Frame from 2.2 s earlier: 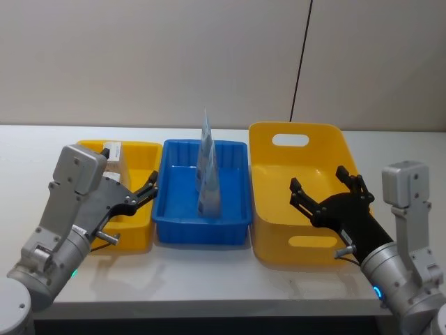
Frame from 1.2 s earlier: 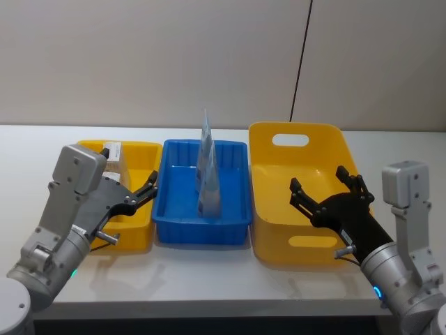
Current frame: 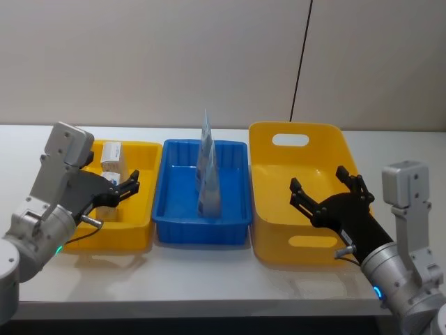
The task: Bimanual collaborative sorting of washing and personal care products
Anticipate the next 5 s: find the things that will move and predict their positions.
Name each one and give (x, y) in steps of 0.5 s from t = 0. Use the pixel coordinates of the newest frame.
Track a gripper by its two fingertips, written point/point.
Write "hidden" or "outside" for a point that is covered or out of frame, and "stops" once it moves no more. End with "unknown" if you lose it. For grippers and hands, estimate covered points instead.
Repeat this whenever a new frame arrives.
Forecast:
white soap box with blue logo: (108, 196) (108, 196) (108, 196) (108, 196) (108, 196) (108, 196) (107, 195) (104, 191) (101, 180) (97, 163) (112, 153)
robot's left gripper: (92, 154)/(135, 174) (92, 161)/(133, 180) (88, 173)/(129, 191) (87, 180)/(128, 198) (83, 183)/(123, 200) (85, 187)/(125, 203) (91, 190)/(121, 201) (95, 186)/(111, 191) (93, 176)/(108, 181) (88, 153)/(103, 160) (94, 132)/(109, 142)

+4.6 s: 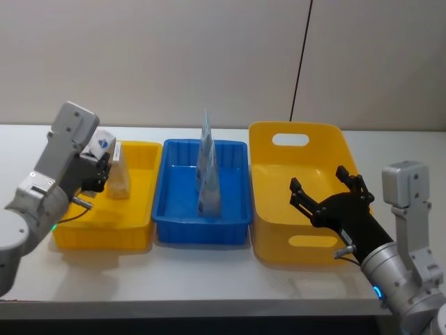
white soap box with blue logo: (96, 159) (116, 151) (135, 143) (162, 145) (197, 161) (236, 178) (231, 179) (216, 184) (203, 189) stops
robot's left gripper: (88, 148)/(103, 156) (97, 129)/(112, 139) (119, 121)/(133, 134) (151, 123)/(163, 138) (181, 136)/(191, 153) (224, 154)/(231, 173) (222, 157)/(228, 175) (201, 162)/(206, 180) (193, 166)/(197, 184) stops
robot's right gripper: (294, 180)/(339, 167) (294, 180)/(339, 167) (294, 180)/(339, 167) (294, 180)/(339, 167) (294, 180)/(339, 167) (294, 180)/(339, 167) (294, 180)/(339, 167) (294, 180)/(339, 167) (294, 180)/(339, 167) (294, 180)/(339, 167) (299, 174)/(341, 157)

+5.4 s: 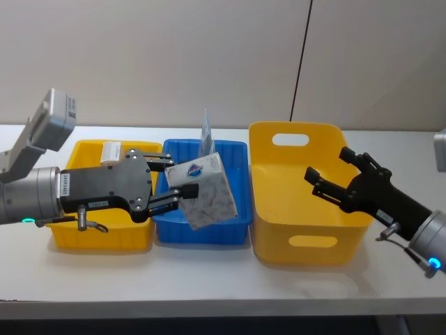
white soap box with blue logo: (201, 191) (201, 191) (201, 191) (201, 191) (201, 191) (201, 191) (201, 191) (201, 191) (200, 190) (199, 188) (217, 181)
robot's left gripper: (193, 168)/(197, 186) (193, 168)/(197, 186) (193, 168)/(197, 186) (193, 168)/(197, 186) (193, 168)/(197, 186) (193, 168)/(197, 186) (193, 168)/(197, 186) (193, 168)/(197, 186) (193, 167)/(196, 186) (194, 164)/(199, 190) (191, 154)/(200, 202)
robot's right gripper: (308, 170)/(343, 149) (304, 175)/(328, 149) (287, 190)/(302, 160) (270, 201)/(280, 166) (251, 214)/(258, 174) (230, 217)/(236, 175) (217, 216)/(221, 173) (206, 215)/(208, 180) (199, 208)/(200, 189) (198, 208)/(199, 190) (202, 209)/(203, 191)

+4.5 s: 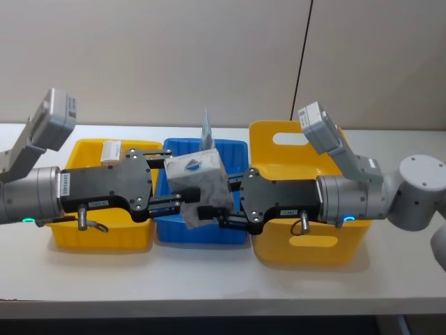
white soap box with blue logo: (199, 188) (217, 181) (235, 174) (261, 161) (294, 143) (317, 134) (334, 134) (349, 137) (360, 140) (364, 141) (364, 140)
robot's left gripper: (194, 164)/(199, 190) (191, 154)/(200, 202) stops
robot's right gripper: (198, 208)/(199, 190) (202, 209)/(203, 191) (221, 202)/(222, 185) (255, 180)/(258, 164) (286, 160)/(293, 146) (307, 149)/(317, 138) (324, 147)/(338, 138) (341, 149)/(356, 143) (353, 153)/(369, 149) (358, 151)/(374, 149) (356, 150)/(373, 149)

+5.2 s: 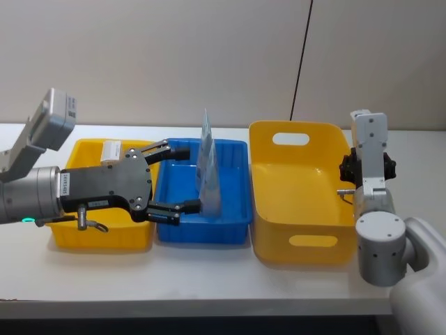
white soap box with blue logo: (364, 140) (363, 139) (363, 137) (360, 131) (357, 124) (341, 120) (315, 134) (307, 179) (303, 172) (309, 172) (311, 173)
robot's right gripper: (356, 150)/(372, 148) (355, 150)/(372, 148) (355, 150)/(372, 148) (351, 151)/(367, 149) (349, 136)/(365, 134) (334, 131)/(350, 129) (308, 135)/(323, 131) (297, 141)/(322, 134) (294, 141)/(334, 129) (294, 134)/(334, 121) (294, 134)/(335, 119)

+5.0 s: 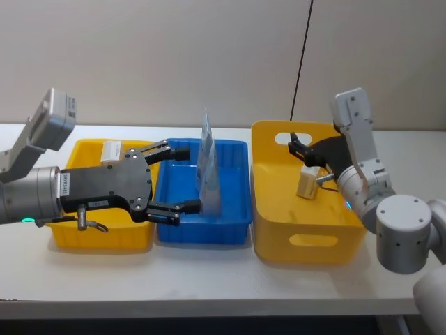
robot's right gripper: (294, 134)/(335, 119) (301, 148)/(344, 136) (277, 162)/(319, 148) (225, 183)/(264, 163) (192, 193)/(232, 173) (188, 187)/(229, 167) (195, 182)/(237, 162) (202, 182)/(242, 163) (208, 174)/(248, 156) (205, 170)/(244, 153) (196, 171)/(235, 154)

